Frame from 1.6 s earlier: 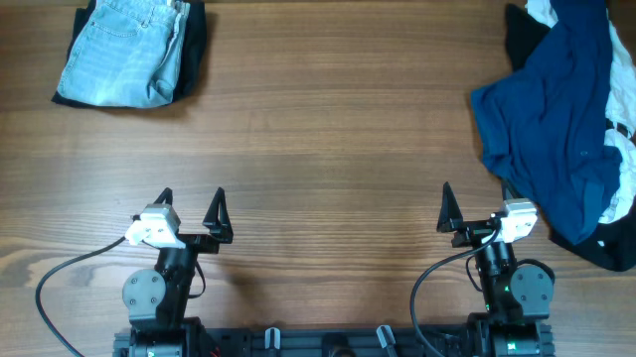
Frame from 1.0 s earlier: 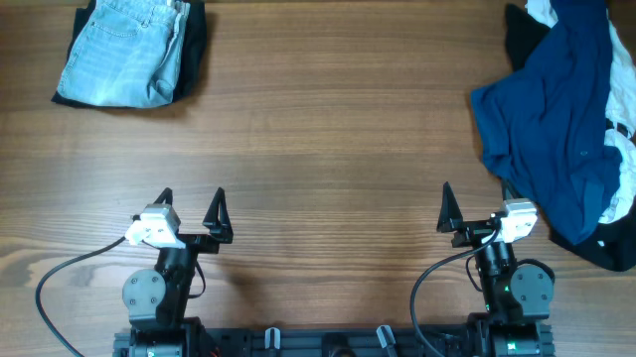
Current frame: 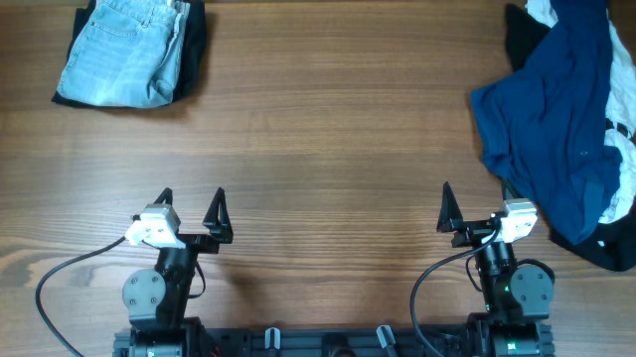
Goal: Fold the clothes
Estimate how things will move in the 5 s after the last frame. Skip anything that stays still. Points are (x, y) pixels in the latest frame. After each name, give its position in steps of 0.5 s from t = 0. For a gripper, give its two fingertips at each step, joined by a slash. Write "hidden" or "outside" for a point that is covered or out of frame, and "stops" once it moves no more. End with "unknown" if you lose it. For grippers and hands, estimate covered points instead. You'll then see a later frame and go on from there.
blue polo shirt: (555, 117) (555, 117) (555, 117) (555, 117) (555, 117) (555, 117) (555, 117) (550, 115) (528, 105) (472, 113) (408, 129)
robot's left gripper: (171, 189)/(219, 189) (171, 189)/(219, 189) (171, 189)/(219, 189) (166, 183)/(215, 184) (152, 158)/(204, 153) (175, 125)/(220, 113) (216, 130)/(255, 122) (227, 127)/(266, 122) (225, 109)/(265, 106) (170, 100)/(214, 90) (160, 115)/(204, 103)
robot's right gripper: (445, 187)/(499, 181) (445, 188)/(500, 181) (444, 188)/(500, 180) (436, 188)/(494, 168) (427, 95)/(484, 66) (409, 66)/(454, 38) (474, 100)/(512, 106) (482, 120)/(497, 126) (480, 95)/(481, 96) (311, 134)/(312, 134) (284, 148)/(325, 133)

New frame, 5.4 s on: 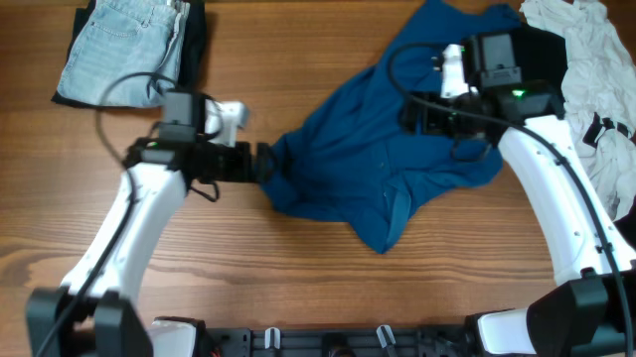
blue polo shirt: (402, 131) (402, 131) (398, 131) (372, 134) (358, 137) (357, 139) (353, 151) (350, 163) (349, 166) (353, 154) (355, 149)
robot's left gripper: (236, 162)/(277, 164) (269, 197)/(298, 204) (267, 191)/(268, 191) (197, 173)/(197, 173) (181, 170)/(182, 170) (181, 170)/(182, 170) (163, 131)/(163, 131) (51, 77)/(51, 77) (19, 68)/(20, 67) (153, 33)/(153, 33) (165, 16)/outside
robot's right gripper: (400, 118)/(449, 122) (429, 123)/(477, 134) (430, 122)/(477, 133) (443, 137)/(484, 149) (440, 184)/(455, 190) (430, 176)/(454, 188) (489, 125)/(489, 125) (608, 52)/(609, 52) outside (514, 29)/(514, 29) outside/(487, 3)

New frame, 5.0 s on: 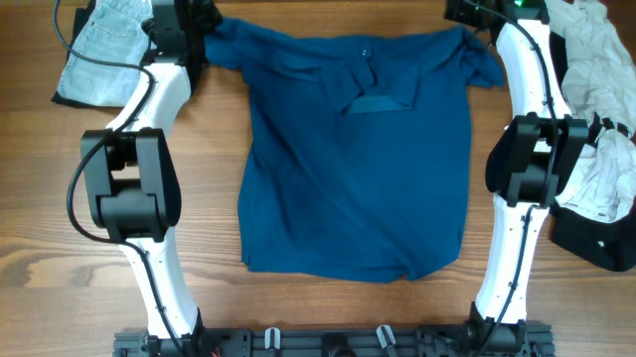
robot's left gripper: (165, 16)/outside (163, 67)/(210, 49) (166, 78)/(212, 60) (166, 75)/(212, 56) (166, 75)/(212, 56) (166, 73)/(212, 54) (165, 68)/(212, 49) (168, 55)/(216, 41) (224, 53)/(255, 61) (214, 51)/(246, 56) (216, 96)/(216, 96)
robot's right gripper: outside/(487, 3) (411, 58)/(449, 67) (379, 99)/(413, 104) (394, 92)/(427, 98) (395, 96)/(406, 98) (379, 24)/(380, 24) outside outside (395, 24)/(442, 36) (397, 34)/(440, 44) (395, 73)/(436, 82)

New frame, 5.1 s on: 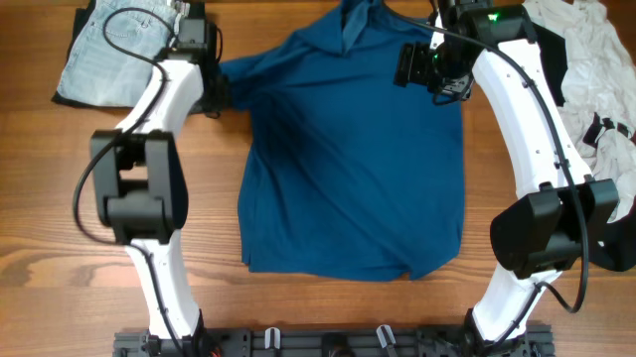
blue polo shirt: (353, 145) (297, 162) (266, 169) (276, 162) (306, 144) (335, 126) (341, 120) stops
robot's left gripper: (210, 105)/(210, 105) (87, 153)/(88, 153) (68, 172)/(69, 172) (87, 164)/(88, 163) (171, 142)/(171, 142) (216, 138)/(217, 137) (183, 124)/(183, 123) stops
robot's right gripper: (395, 79)/(435, 88) (394, 154)/(432, 161) (373, 181)/(398, 180) (395, 149)/(395, 149) (444, 66)/(444, 66) (445, 50)/(472, 60) (385, 119)/(415, 126) (339, 232)/(366, 228) (372, 236)/(372, 236) (357, 209)/(382, 202) (336, 253)/(364, 238)

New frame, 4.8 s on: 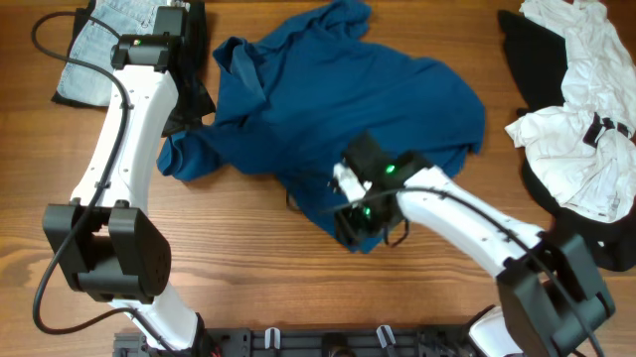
blue polo shirt: (338, 119) (338, 119) (336, 116) (329, 101) (316, 120) (323, 126) (361, 107) (344, 41) (353, 28) (350, 31) (358, 25)
robot's left gripper: (184, 124)/(184, 123) (184, 124)/(184, 123) (184, 124)/(184, 124) (184, 132)/(184, 132) (131, 88)/(131, 88) (68, 51)/(69, 51) outside outside outside outside outside
robot's right gripper: (338, 242)/(365, 228) (339, 247)/(363, 238) (399, 218)/(399, 218) (490, 140)/(491, 140) (550, 112)/(551, 112) (601, 94)/(602, 94) (620, 36)/(620, 36) outside outside outside outside

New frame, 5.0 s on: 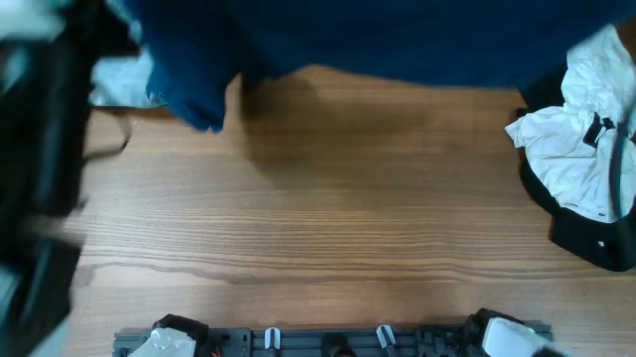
blue polo shirt: (358, 25) (343, 144) (330, 32) (333, 26) (339, 46) (354, 78) (364, 119) (345, 140) (352, 153) (346, 149) (343, 146)
robot's left gripper: outside outside outside outside (205, 38)/(205, 39) (125, 7)/(125, 7) (193, 94)/(193, 94) (242, 168)/(242, 168) (231, 180)/(231, 180) (203, 132)/(203, 132) (211, 118)/(211, 118)
robot's right gripper: outside outside outside outside (540, 21)/(541, 21) (579, 36)/(580, 36) (572, 73)/(573, 73) (535, 200)/(536, 200) (510, 220)/(510, 220) (490, 215)/(490, 215) (484, 206)/(484, 206)

